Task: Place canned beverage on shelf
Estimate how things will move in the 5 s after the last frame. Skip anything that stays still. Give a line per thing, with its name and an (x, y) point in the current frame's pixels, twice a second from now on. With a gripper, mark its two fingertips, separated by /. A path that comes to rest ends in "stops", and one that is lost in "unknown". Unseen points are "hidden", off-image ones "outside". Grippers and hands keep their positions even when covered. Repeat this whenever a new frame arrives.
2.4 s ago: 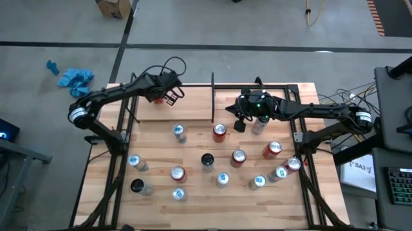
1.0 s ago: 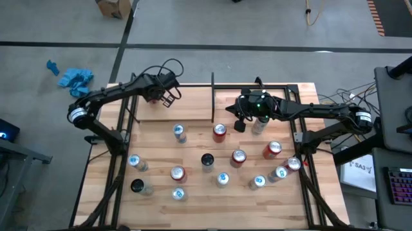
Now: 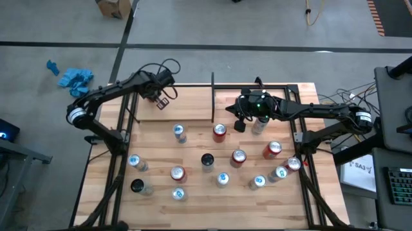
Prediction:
robot's left gripper: (153, 93)/(153, 93) (150, 89)/(150, 89) (150, 87)/(150, 87) (149, 88)/(149, 88) (152, 88)/(152, 88) (169, 93)/(169, 93) (176, 114)/(176, 114) (173, 109)/(173, 109) (170, 102)/(170, 102) stops
robot's right gripper: (225, 109)/(225, 109) (225, 109)/(225, 109) (225, 109)/(225, 109) (225, 109)/(225, 109) (225, 108)/(225, 108) (223, 105)/(223, 105) (227, 107)/(227, 107) (242, 106)/(242, 106) (244, 103)/(244, 103) (239, 101)/(245, 98) (236, 101)/(249, 95)

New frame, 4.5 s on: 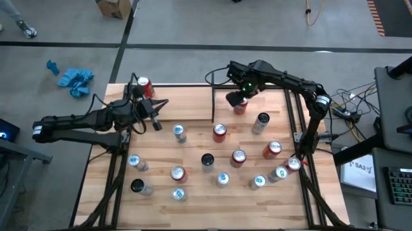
red soda can: (241, 105) (241, 105) (241, 105) (241, 101) (242, 91) (237, 81) (206, 71) (189, 81) (191, 94) (195, 102) (197, 105)
robot's left gripper: (168, 100)/(168, 100) (168, 100)/(168, 100) (168, 100)/(168, 100) (168, 100)/(168, 100) (168, 100)/(168, 100) (168, 100)/(168, 100) (168, 99)/(168, 99) (167, 98)/(167, 98) (160, 95)/(160, 95) stops
robot's right gripper: (239, 101)/(245, 98) (236, 101)/(249, 95) (236, 101)/(248, 96) (235, 104)/(247, 99) (235, 103)/(245, 99) (233, 76)/(244, 71) (207, 70)/(216, 63) (188, 84)/(196, 76) (190, 95)/(197, 87) (194, 106)/(200, 97) (195, 108)/(201, 98)

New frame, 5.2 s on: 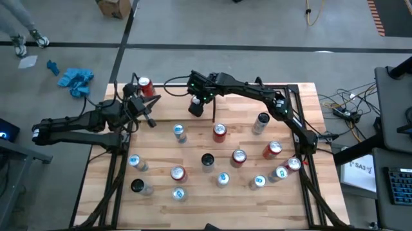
red soda can: (196, 105) (194, 104) (195, 104) (193, 104) (184, 102) (178, 100) (178, 100) (178, 100) (178, 100) (176, 98) (172, 95)
robot's left gripper: (160, 96)/(160, 96) (160, 96)/(160, 96) (161, 96)/(161, 96) (161, 96)/(161, 96) (161, 96)/(161, 96) (164, 98)/(164, 98) (176, 106)/(176, 106) (181, 104)/(181, 104) (178, 94)/(178, 94) (176, 92)/(176, 92) (170, 90)/(170, 90)
robot's right gripper: (194, 108)/(200, 98) (191, 104)/(198, 93) (202, 104)/(205, 94) (202, 101)/(202, 101) (189, 100)/(189, 100) (185, 97)/(185, 97) (191, 92)/(191, 92) (202, 103)/(202, 103) (214, 104)/(214, 104) (219, 103)/(219, 103) (219, 103)/(219, 103)

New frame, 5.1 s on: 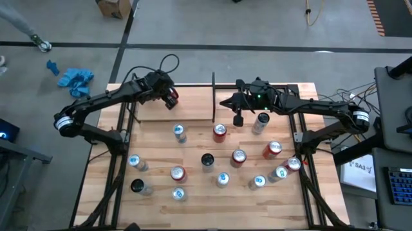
robot's left gripper: (169, 89)/(169, 89) (168, 87)/(168, 87) (173, 94)/(173, 94) (173, 95)/(173, 95) (168, 90)/(168, 90) (166, 97)/(166, 97) (164, 91)/(164, 91) (167, 94)/(167, 94) (180, 106)/(180, 106) (183, 112)/(183, 112) (182, 102)/(182, 102)

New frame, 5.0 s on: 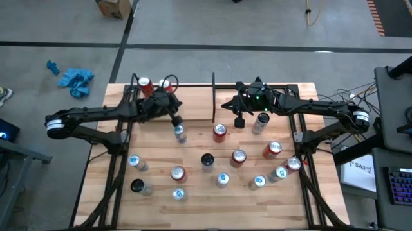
robot's left gripper: (182, 102)/(182, 102) (183, 97)/(183, 97) (176, 87)/(176, 87) (172, 86)/(172, 86) (170, 87)/(170, 87) (169, 87)/(169, 87) (168, 82)/(168, 82) (163, 81)/(163, 81) (161, 80)/(161, 80) (176, 92)/(176, 92) (172, 90)/(172, 90)

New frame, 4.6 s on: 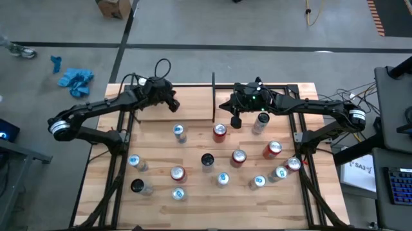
robot's left gripper: (176, 92)/(176, 92) (171, 90)/(171, 90) (169, 89)/(169, 89) (175, 92)/(175, 92) (177, 92)/(177, 92) (176, 86)/(176, 86) (172, 84)/(172, 84) (170, 82)/(170, 82) (169, 83)/(169, 83) (176, 86)/(176, 86) (185, 97)/(185, 97)

